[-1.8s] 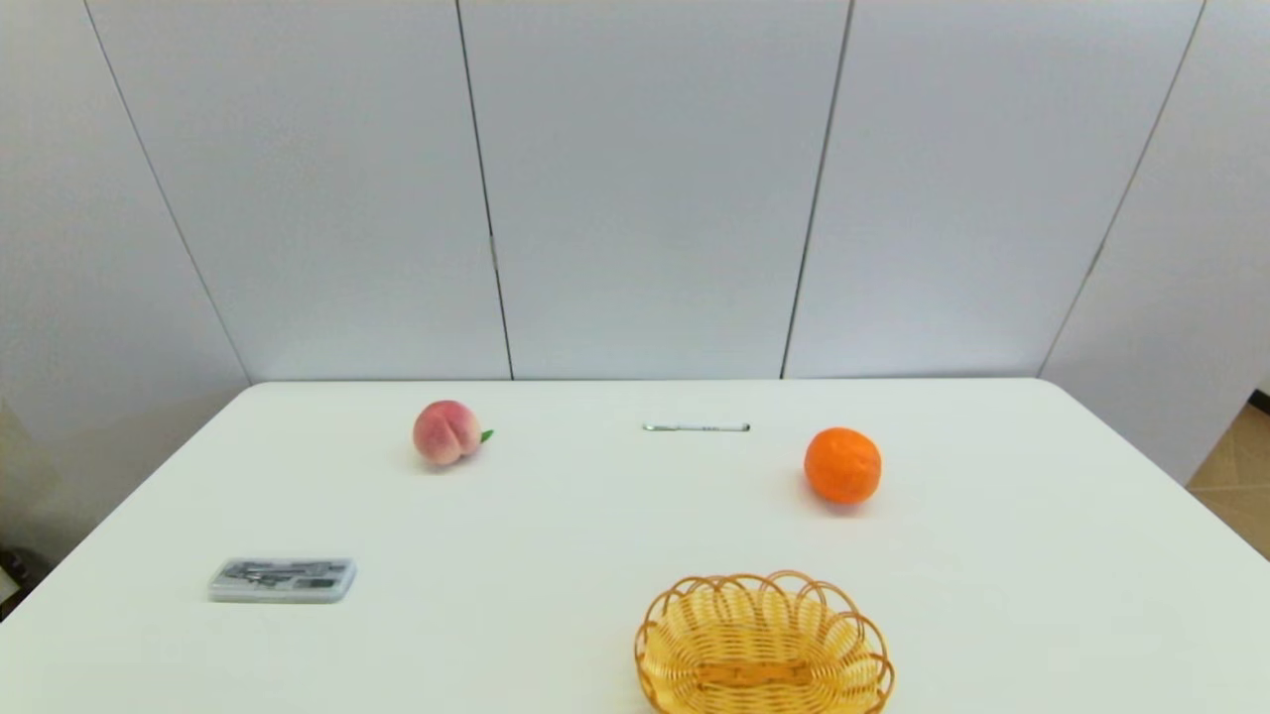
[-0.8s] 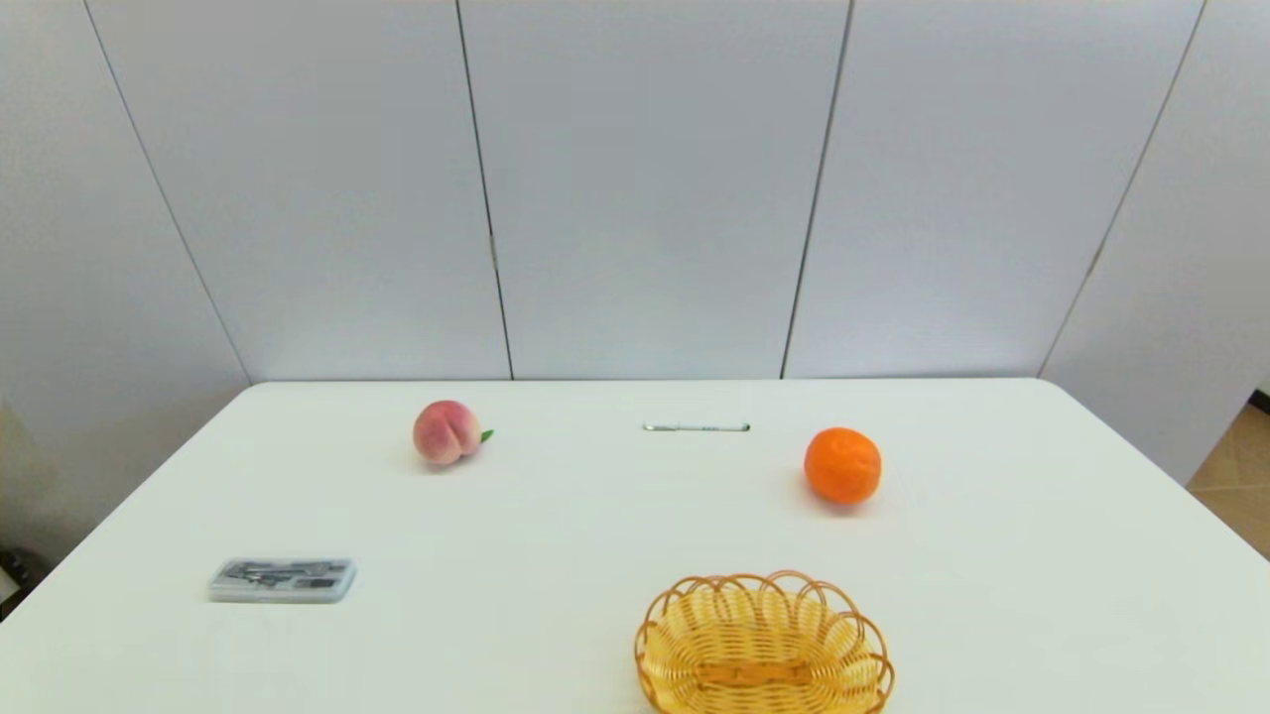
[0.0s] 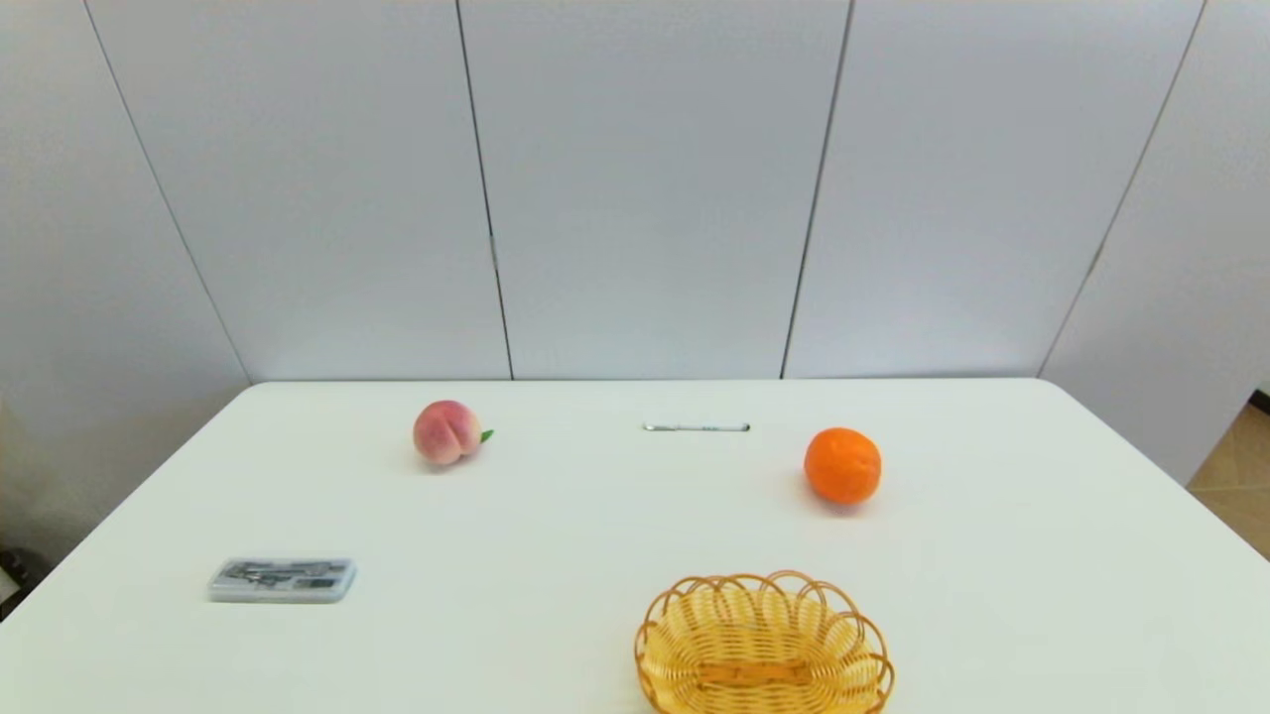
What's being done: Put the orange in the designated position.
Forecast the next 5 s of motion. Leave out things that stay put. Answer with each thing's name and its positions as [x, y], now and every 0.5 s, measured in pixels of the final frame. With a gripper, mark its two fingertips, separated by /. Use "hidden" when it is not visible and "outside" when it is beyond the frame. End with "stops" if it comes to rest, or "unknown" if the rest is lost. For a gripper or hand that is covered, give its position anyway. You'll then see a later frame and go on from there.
black robot gripper: outside outside outside outside outside outside [388, 375]/[311, 306] [601, 353]/[548, 298] [753, 385]/[707, 336] [824, 390]/[767, 340] [864, 426]/[802, 373]

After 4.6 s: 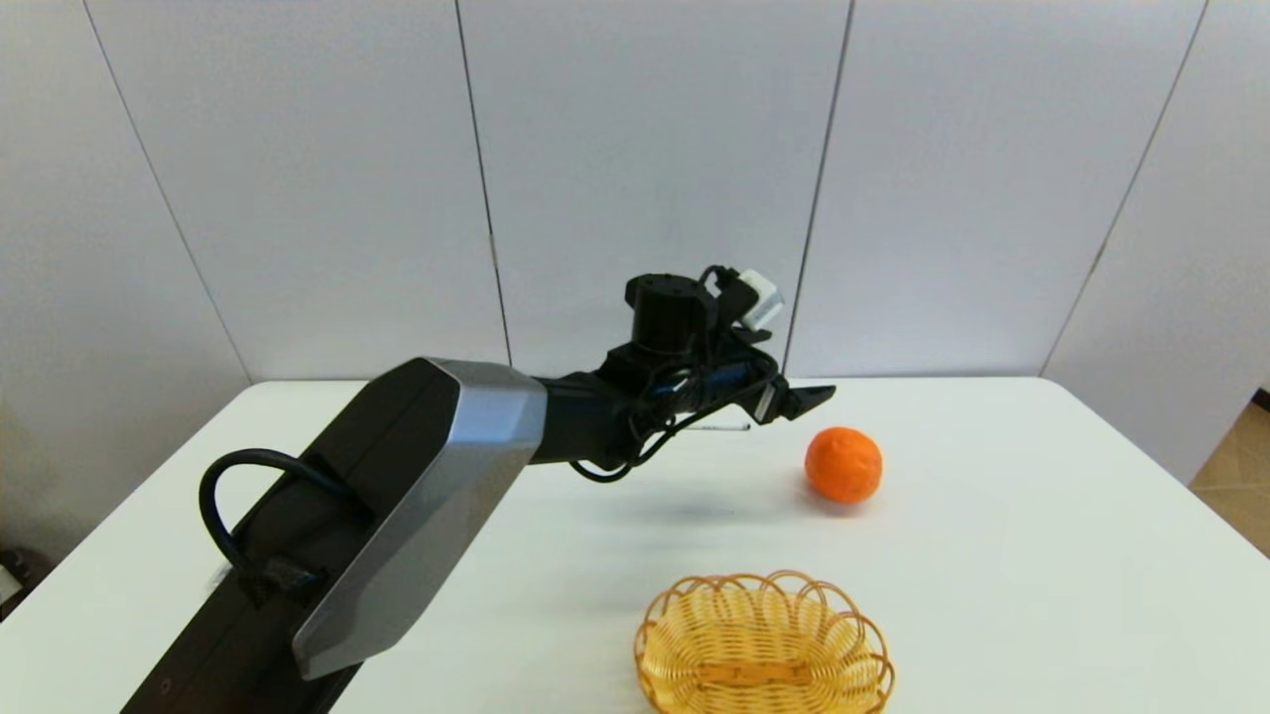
black robot gripper: [835, 391]/[774, 339] [871, 435]/[809, 382] [874, 445]/[813, 391] [875, 452]/[814, 397] [875, 460]/[816, 405] [874, 477]/[818, 419] [873, 494]/[820, 434] [881, 498]/[824, 439] stops

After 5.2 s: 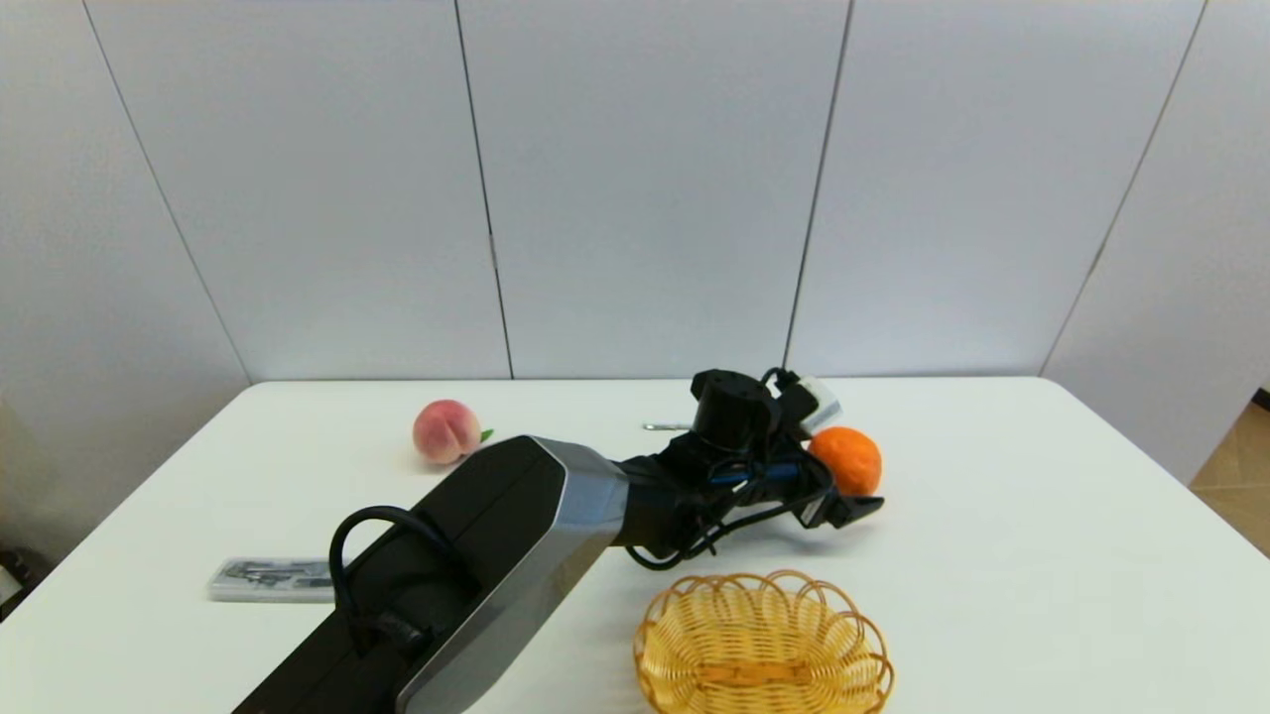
orange: [843, 466] [844, 465] [847, 444] [738, 342] [603, 271] [303, 398] [270, 405] [256, 403] [242, 401] [281, 402] [320, 402]
black robot gripper: [883, 502]/[828, 444] [877, 491]/[832, 445] [881, 472]/[835, 424] [776, 371]/[723, 322] [646, 301]/[585, 250] [360, 428]/[282, 369] [327, 429]/[250, 379] [311, 421]/[237, 382] [296, 413]/[224, 385] [330, 413]/[264, 386] [364, 413]/[304, 387]

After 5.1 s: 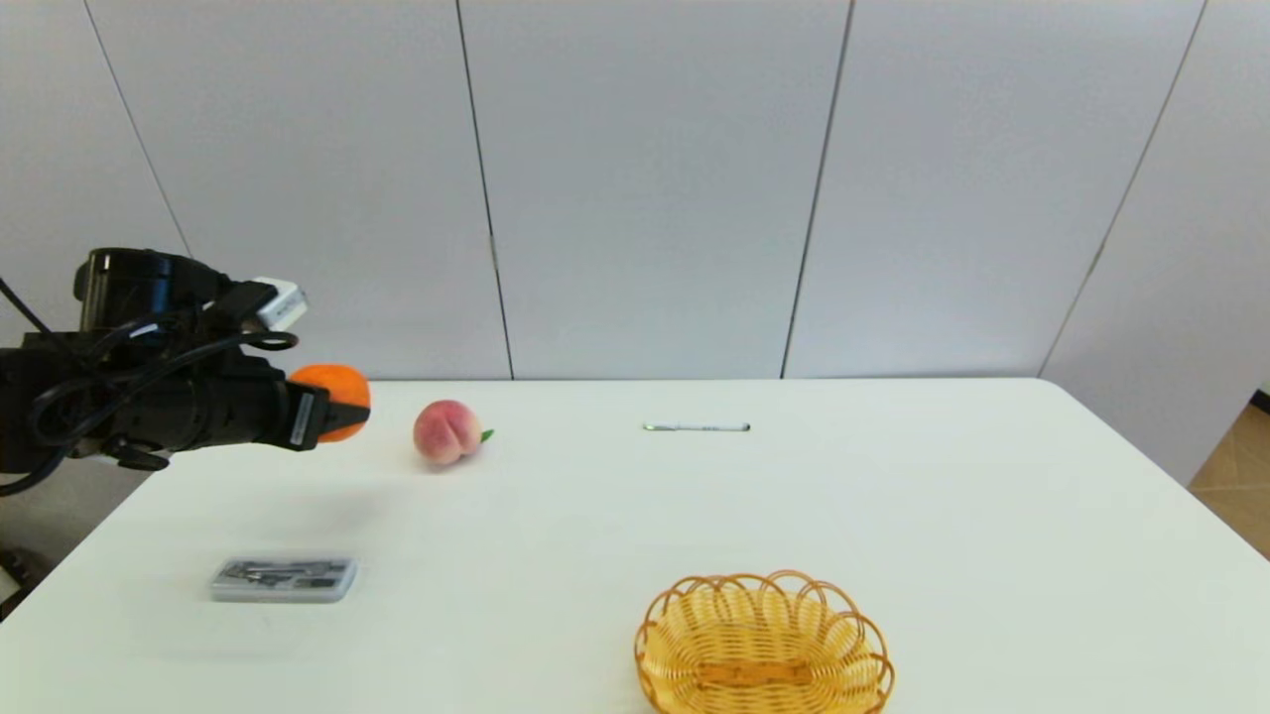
orange: [325, 403] [375, 425] [419, 446] [422, 457] [426, 469] stops
black robot gripper: [369, 413]/[309, 387] [415, 436]/[358, 407] [455, 458]/[401, 426] [458, 469]/[405, 437] [462, 481]/[410, 447] stops

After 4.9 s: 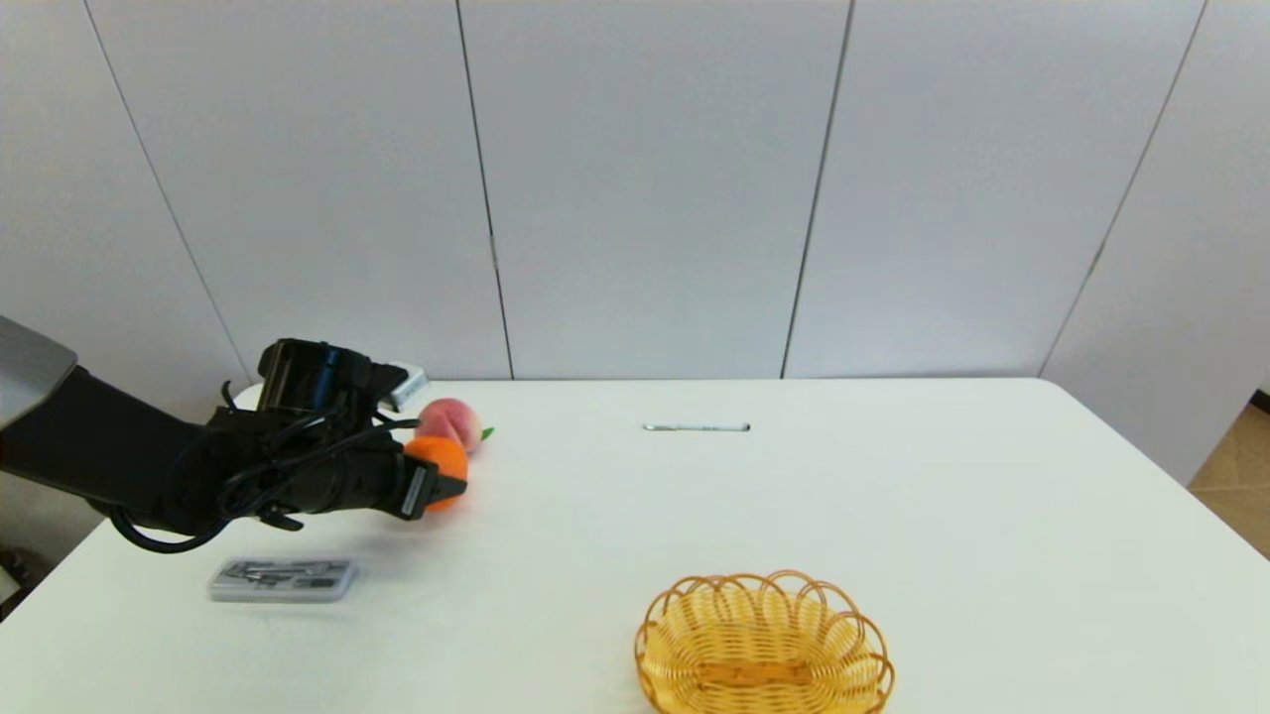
orange: [431, 474] [431, 476] [417, 490] [407, 501] [415, 495] stops
black robot gripper: [466, 486]/[415, 452] [466, 488]/[415, 454] [470, 489]/[410, 450] [473, 489]/[406, 445] [473, 480]/[402, 436] [445, 459]/[365, 413] [318, 441]/[217, 386] [190, 423]/[69, 360] outside outside outside

